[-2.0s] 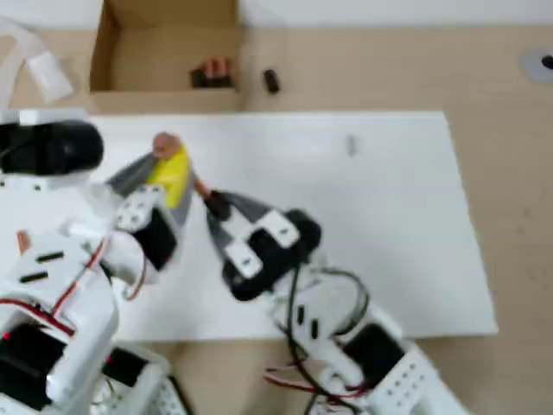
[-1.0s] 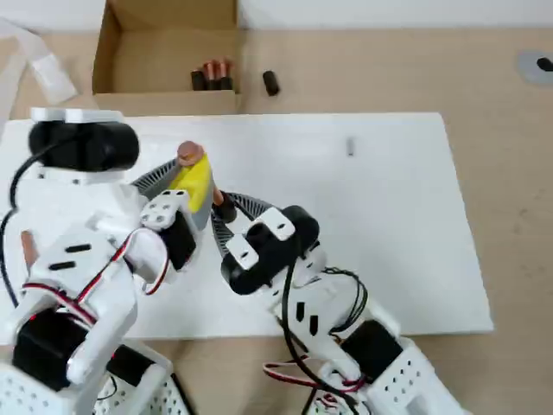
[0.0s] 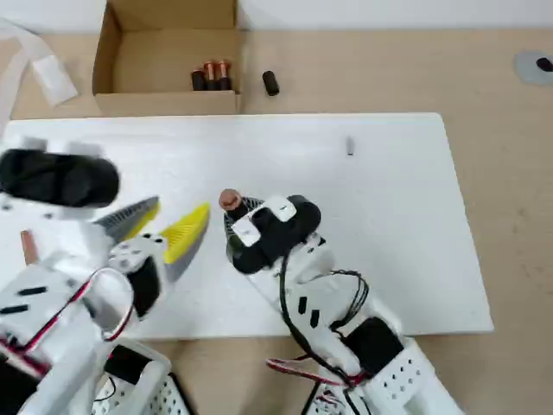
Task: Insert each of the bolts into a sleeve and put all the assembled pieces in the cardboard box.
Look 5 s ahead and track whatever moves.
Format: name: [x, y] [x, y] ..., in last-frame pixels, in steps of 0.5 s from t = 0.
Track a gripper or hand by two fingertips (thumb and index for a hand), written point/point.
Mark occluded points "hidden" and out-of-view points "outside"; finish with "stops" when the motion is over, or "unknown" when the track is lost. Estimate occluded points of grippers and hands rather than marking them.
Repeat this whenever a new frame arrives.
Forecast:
copper bolt: [239, 216] hidden hidden hidden [226, 81] stops
copper bolt in black sleeve: [199, 81] [199, 81] [199, 81] [199, 81] [186, 81] stops
copper bolt in black sleeve: [212, 77] [212, 77] [211, 77] [211, 78] [199, 77] stops
copper bolt in black sleeve: [225, 76] [225, 76] hidden [223, 76] [212, 77] stops
left gripper: [158, 198]/[208, 204] [67, 176]/[76, 176] [54, 196]/[65, 195] [64, 207]/[76, 207] [36, 224]/[50, 223] [11, 239]/[29, 241] [8, 238]/[28, 239] [6, 234]/[24, 235] [5, 232]/[19, 231] [13, 233]/[31, 230] [21, 241]/[38, 236]
right gripper: [226, 214]/[243, 198] [230, 105]/[245, 99] [221, 85]/[237, 80] [221, 87]/[237, 83] [222, 89]/[238, 85] [224, 91]/[241, 86] stops

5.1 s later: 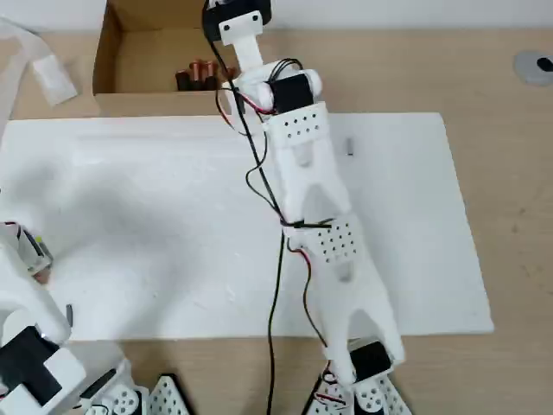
copper bolt: [35, 258] [36, 253] [76, 228] [116, 205] [118, 211] [118, 211] [118, 211] [115, 215] [111, 222] [106, 229] [86, 206]
left gripper: [22, 242]/[40, 238] [27, 248]/[43, 243] [63, 225]/[74, 230] [101, 203]/[110, 217] [120, 203]/[116, 227] [137, 196]/[102, 233] [113, 209]/[101, 246] [103, 216]/[99, 247] [101, 219]/[96, 239] [100, 222]/[92, 231] [80, 193]/[72, 200]
right gripper: [226, 91]/[245, 86] [228, 91]/[250, 87] [229, 92]/[254, 87] [230, 92]/[256, 87] [232, 92]/[258, 87] [236, 92]/[262, 87] [236, 92]/[262, 87] [237, 91]/[263, 87] [238, 91]/[265, 86] [240, 91]/[267, 86] [246, 89]/[277, 82]

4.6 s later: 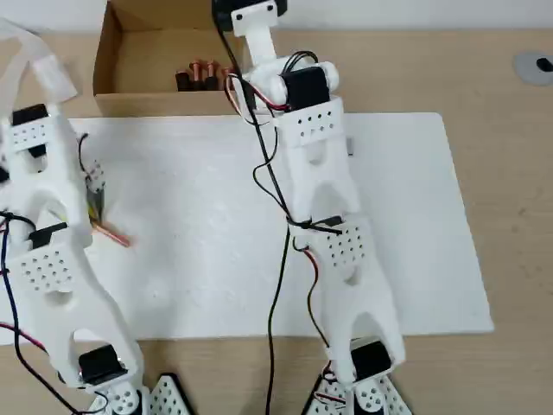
copper bolt: [105, 231] [81, 199] [57, 168] [55, 165] [50, 167] [41, 170] [41, 170] [39, 170] [37, 168] [34, 166] [33, 165]
left gripper: [99, 222]/[92, 229] [76, 186]/[67, 193] [52, 150]/[41, 157] [50, 149]/[40, 155] [44, 149]/[34, 155] [34, 152]/[24, 159] [34, 152]/[24, 159] [32, 152]/[22, 159] [30, 150]/[20, 157] [27, 148]/[18, 155] [26, 147]/[16, 154]
right gripper: [240, 91]/[268, 86] [248, 89]/[280, 81] [255, 86]/[291, 77] [258, 89]/[312, 80] [255, 91]/[304, 83] [254, 87]/[278, 80] [254, 87]/[275, 81] [255, 89]/[276, 84] [253, 88]/[275, 83] stops

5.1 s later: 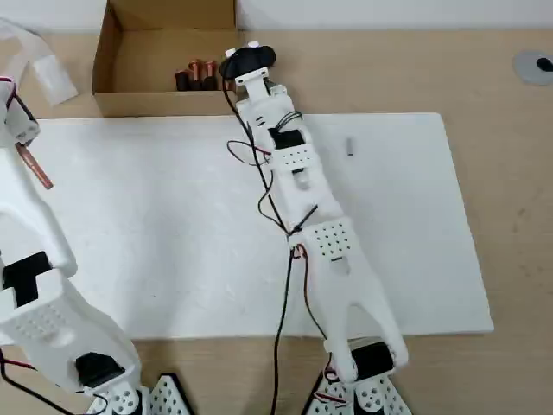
copper bolt: [33, 165] [29, 161] [29, 161] [22, 163] [16, 165] [10, 168] [6, 172] [3, 176] [3, 176] [2, 177] [0, 186]
black sleeve: [267, 84] hidden hidden hidden hidden [275, 79] hidden hidden [287, 79] [285, 81] [279, 80]
left gripper: [26, 147]/[16, 154] [21, 143]/[11, 150] [21, 143]/[11, 150] [15, 145]/[7, 152] [8, 147]/[3, 155] [3, 149]/[0, 156] outside outside outside outside outside
right gripper: [251, 86]/[273, 80] [251, 86]/[270, 82] [249, 85]/[267, 80] [249, 83]/[267, 78] [248, 80]/[266, 76] [250, 77]/[270, 72] [257, 71]/[288, 63] [267, 69]/[306, 58] [280, 79]/[317, 73] [282, 89]/[313, 85] [284, 89]/[306, 86]

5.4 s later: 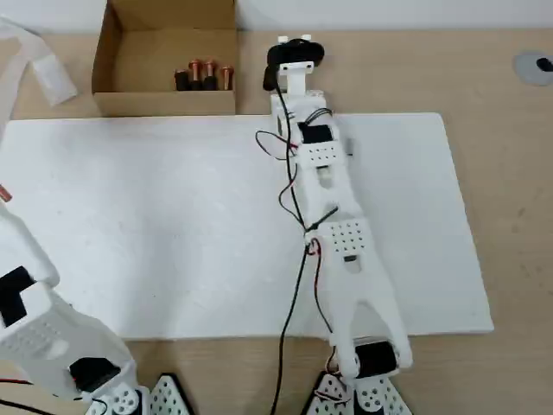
copper bolt: [0, 188] [0, 188] [0, 188] [0, 190] [0, 198] hidden hidden hidden hidden [73, 255] [91, 272]
black sleeve: [270, 79] hidden hidden hidden hidden hidden hidden hidden [311, 101] [327, 105] [327, 105]
left gripper: outside outside outside outside outside outside outside outside [71, 237]/[86, 234] [69, 254]/[87, 250] [87, 271]/[104, 268]
right gripper: [282, 89]/[301, 86] [247, 87]/[274, 80] [246, 87]/[279, 80] [246, 85]/[270, 80] [248, 82]/[268, 76] [259, 74]/[278, 68] [286, 95]/[304, 90] [312, 117]/[330, 112] [333, 154]/[350, 150] [329, 234]/[345, 230] [320, 234]/[335, 229]

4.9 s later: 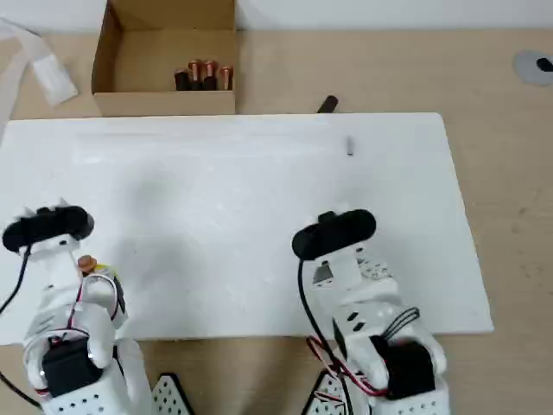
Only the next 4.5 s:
copper bolt: [88, 271] [102, 278] stops
black sleeve: [327, 105] [327, 105] [327, 105] [327, 105] [327, 105] [331, 106] [349, 107] [366, 109] [363, 136] [330, 190]
left gripper: [85, 269]/[101, 265] [98, 281]/[114, 278] stops
right gripper: [321, 232]/[336, 227] [316, 242]/[330, 238] stops
human hand: outside outside outside outside outside [392, 191]/[382, 153] [386, 167]/[377, 137] [380, 143]/[371, 122] [362, 150]/[351, 138] [367, 227]/[350, 203]

